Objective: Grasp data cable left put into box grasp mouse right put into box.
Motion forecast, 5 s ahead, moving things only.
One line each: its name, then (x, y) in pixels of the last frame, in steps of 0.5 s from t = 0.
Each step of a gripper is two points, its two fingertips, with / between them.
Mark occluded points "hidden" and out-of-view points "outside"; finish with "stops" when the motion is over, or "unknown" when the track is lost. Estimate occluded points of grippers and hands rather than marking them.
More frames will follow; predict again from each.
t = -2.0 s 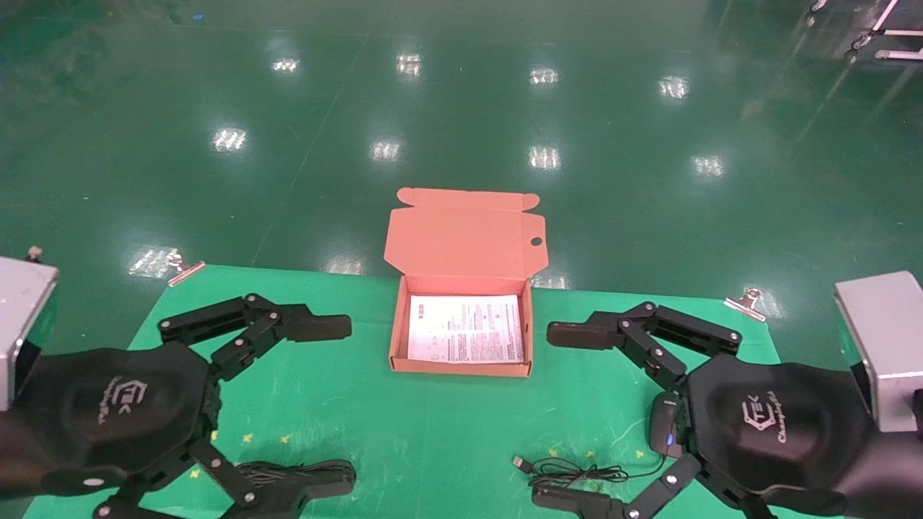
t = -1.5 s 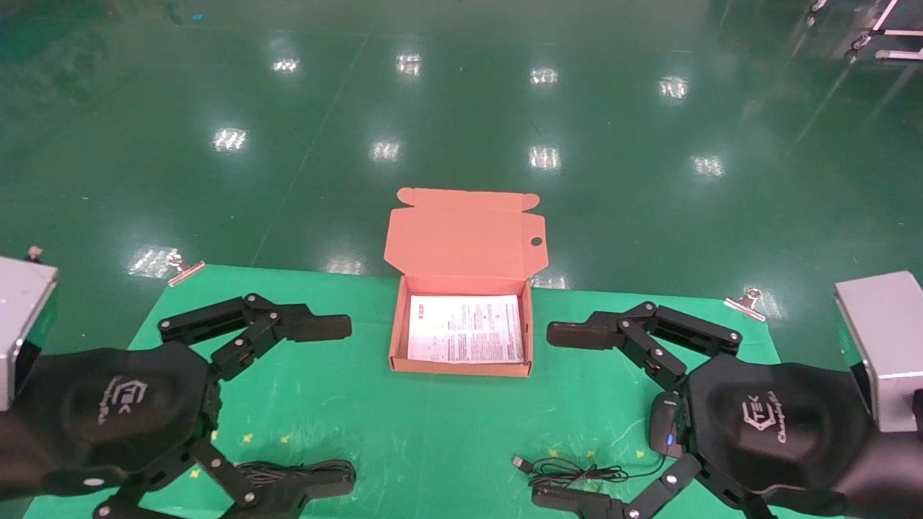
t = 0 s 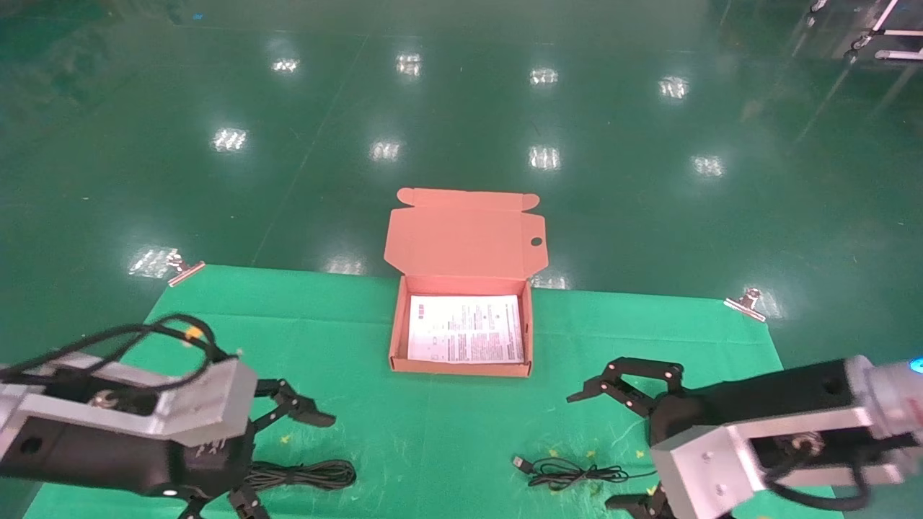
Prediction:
black coiled data cable: (293, 474) (293, 474) (293, 474) (293, 474) (293, 474) (293, 474) (293, 474) (294, 474) (296, 473) (277, 392) (295, 282)
black wired mouse: hidden (669, 424) (669, 424) (669, 424) (669, 424) (669, 424) (669, 424) (669, 424) (669, 424) (658, 381) (517, 267)
robot's left gripper: outside/(314, 451) outside/(277, 454) outside/(279, 454) outside/(289, 460) (286, 516)/(290, 457) (283, 513)/(287, 458) (286, 508)/(289, 464) (289, 499)/(290, 474) (290, 491)/(290, 481) (276, 405)/(277, 398) (289, 293)/(289, 286)
robot's right gripper: (621, 493)/(586, 419) (642, 483)/(602, 425) (637, 498)/(602, 440) (618, 513)/(592, 452) (608, 504)/(586, 447) (608, 498)/(587, 443) (605, 494)/(587, 448) (600, 486)/(588, 456) (595, 471)/(592, 462) (592, 345)/(591, 342) (537, 210)/(537, 206)

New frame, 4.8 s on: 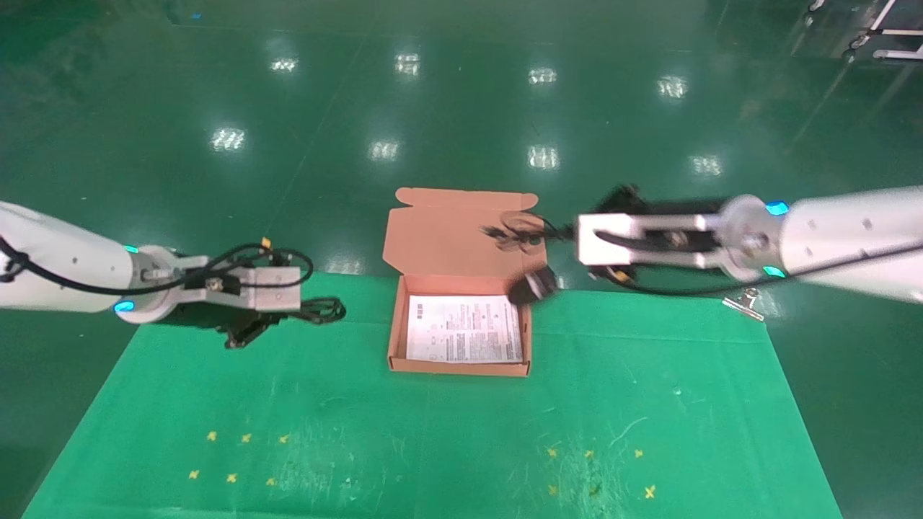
black coiled data cable: (280, 311) (317, 237) (333, 194) (312, 212) (286, 242) (279, 249) (280, 249) (301, 260) (328, 274) (355, 287) (421, 305)
black wired mouse: (532, 285) (494, 239) (487, 210) (471, 212) (464, 266) (445, 303) (451, 338) (453, 346) stops
robot's left gripper: (278, 330)/(279, 323) (311, 248)/(310, 241) (327, 205)/(327, 197) (308, 225)/(308, 217) (272, 257)/(272, 250) (267, 261)/(267, 254) (267, 261)/(267, 254) (267, 261)/(267, 254) (276, 265)/(275, 258) (339, 293)/(339, 287) (409, 311)/(409, 305)
robot's right gripper: (566, 254)/(566, 250) (502, 165)/(502, 161) (466, 115)/(466, 111) (454, 141)/(454, 136) (442, 202)/(442, 198) (432, 257)/(432, 254) (466, 298)/(466, 295) (473, 315)/(474, 311) (475, 320)/(476, 316) (504, 321)/(507, 309) (573, 299)/(581, 266)

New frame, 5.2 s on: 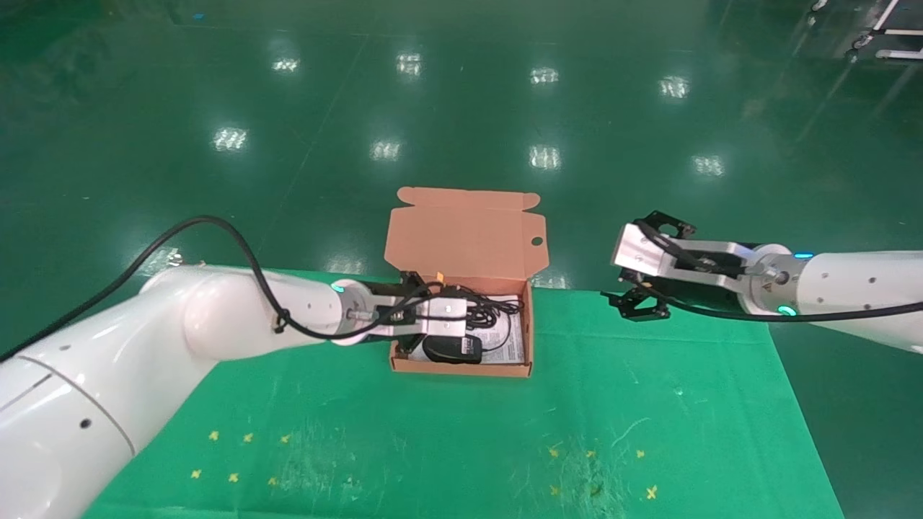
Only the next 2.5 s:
robot's left gripper: (427, 318)/(427, 312) (449, 324)/(450, 318) (449, 321)/(451, 310) (435, 266)/(433, 235) (437, 303)/(425, 254) (443, 338)/(422, 283)
robot's right gripper: (595, 293)/(606, 251) (617, 289)/(635, 235) (619, 287)/(638, 231) (650, 242)/(669, 181) (628, 283)/(647, 223) (587, 333)/(607, 271)

